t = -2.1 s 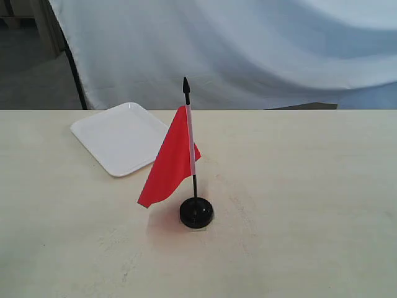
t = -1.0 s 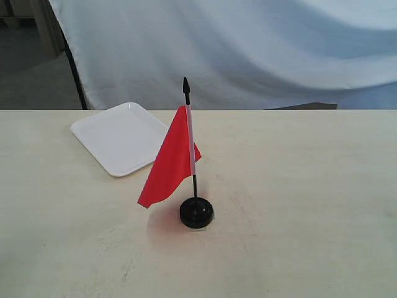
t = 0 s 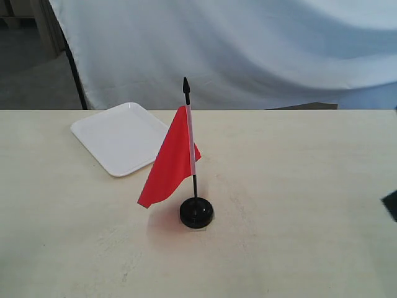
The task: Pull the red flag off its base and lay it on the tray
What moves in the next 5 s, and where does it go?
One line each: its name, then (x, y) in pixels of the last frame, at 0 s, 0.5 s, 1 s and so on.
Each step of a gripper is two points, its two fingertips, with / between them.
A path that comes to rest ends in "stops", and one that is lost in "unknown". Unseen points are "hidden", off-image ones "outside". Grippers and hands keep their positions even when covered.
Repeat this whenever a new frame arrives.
red flag on black pole: (174, 158) (174, 158) (174, 158) (174, 158) (174, 157) (174, 145) (160, 99) (119, 98) (89, 126) (90, 129) (94, 147)
robot's right gripper: outside (243, 193)/(243, 193) (227, 206)/(233, 195) (201, 200)/(221, 175) (179, 203)/(197, 178) (181, 185)/(181, 184) (178, 135)/(179, 134) (150, 118)/(151, 117) (154, 136)/(155, 135) (155, 137)/(157, 136) (144, 147)/(163, 134)

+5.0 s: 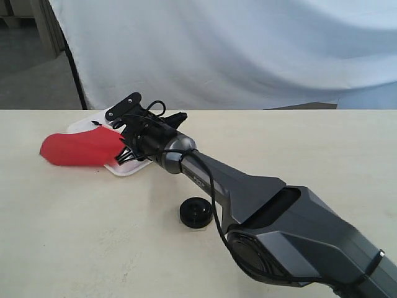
robot's right gripper: (144, 147)/(163, 134) (144, 146)/(159, 133) (129, 143)/(129, 143) (175, 140)/(175, 140) (358, 105)/(358, 105) outside outside outside outside outside outside

